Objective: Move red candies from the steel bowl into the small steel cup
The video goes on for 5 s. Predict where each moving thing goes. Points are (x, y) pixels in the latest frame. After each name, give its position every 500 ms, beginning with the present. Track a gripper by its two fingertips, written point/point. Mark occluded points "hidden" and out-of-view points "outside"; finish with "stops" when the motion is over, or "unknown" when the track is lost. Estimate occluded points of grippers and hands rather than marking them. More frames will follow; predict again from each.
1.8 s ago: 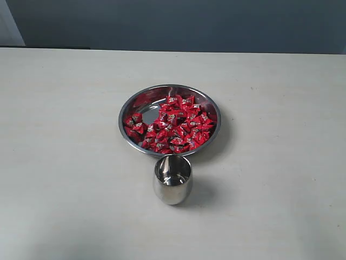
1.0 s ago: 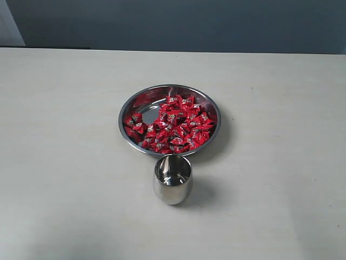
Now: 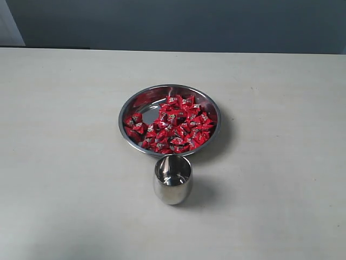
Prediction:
robot's right gripper: outside (278, 16)/(278, 16) (175, 88)/(184, 84) (119, 108)/(136, 100) (123, 123)/(140, 114) (125, 123)/(143, 114) (135, 126)/(137, 125) (132, 99)/(132, 99) (131, 131)/(147, 122) (137, 124)/(137, 123) (134, 109)/(138, 107)

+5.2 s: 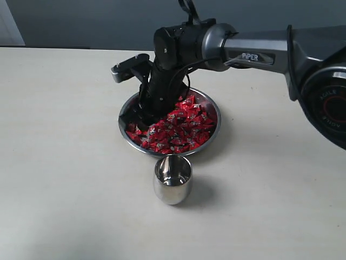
red wrapped candy: (154, 131) hidden hidden hidden hidden hidden (177, 178) (174, 180) stops
robot's right gripper: (136, 130)/(149, 122) (143, 141)/(154, 134) (140, 118)/(146, 114) (156, 113)/(163, 108) (165, 149)/(172, 143) (162, 158)/(170, 151) (161, 168)/(178, 154) (151, 122)/(172, 106) (149, 113)/(168, 101) (151, 114)/(171, 107) (156, 124)/(171, 118)

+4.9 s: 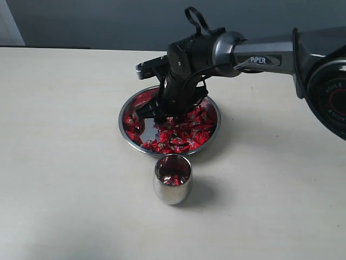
red wrapped candy: (170, 121) (171, 119) (171, 119) hidden hidden hidden hidden hidden (176, 179) stops
robot's right gripper: (154, 125)/(172, 118) (156, 122)/(170, 116) (159, 119)/(173, 113) (158, 123)/(173, 117) (160, 128)/(171, 124) (157, 87)/(166, 85) (157, 136)/(167, 130) (164, 159)/(173, 151) (151, 138)/(167, 124) (143, 107)/(158, 102) (139, 125)/(153, 120)

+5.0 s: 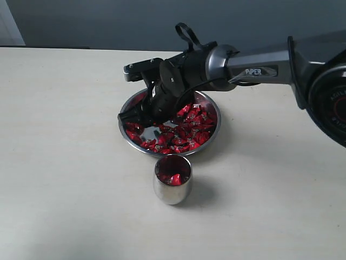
red wrapped candy: hidden (157, 119) (158, 118) (158, 119) (158, 120) hidden hidden (164, 175) stops
robot's right gripper: (139, 125)/(153, 120) (137, 124)/(152, 119) (147, 114)/(162, 111) (147, 120)/(162, 118) (154, 117)/(162, 115) (144, 88)/(154, 84) (158, 144)/(169, 138) (153, 159)/(168, 150) (168, 113)/(181, 107) (158, 101)/(174, 95) (168, 111)/(185, 104)

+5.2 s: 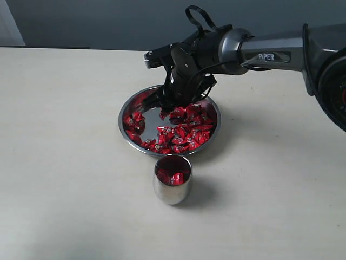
red wrapped candy: (177, 113) hidden hidden hidden hidden hidden (169, 177) stops
red wrapped candy: (163, 139) (163, 139) (163, 139) (163, 139) hidden hidden hidden (163, 139) (163, 139) hidden (163, 122)
robot's right gripper: (163, 111)/(180, 104) (164, 120)/(181, 114) (169, 114)/(173, 112) (153, 88)/(159, 85) (167, 138)/(174, 135) (158, 165)/(164, 162) (151, 170)/(172, 160) (145, 112)/(165, 106) (150, 140)/(167, 134) (161, 134)/(162, 133) (155, 110)/(155, 110)

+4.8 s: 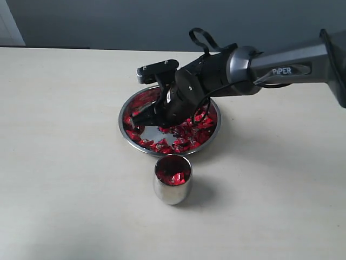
red wrapped candy: (164, 128) (161, 113) (162, 119) (161, 128) (161, 138) hidden hidden hidden (173, 173) stops
robot's right gripper: (158, 123)/(159, 123) (154, 107)/(154, 107) (156, 109)/(158, 109) (152, 115)/(165, 110) (153, 131)/(166, 128) (151, 135)/(164, 131) (153, 115)/(154, 115) (168, 138)/(169, 138) (173, 158)/(174, 158) (167, 162)/(180, 155) (158, 123)/(170, 118)

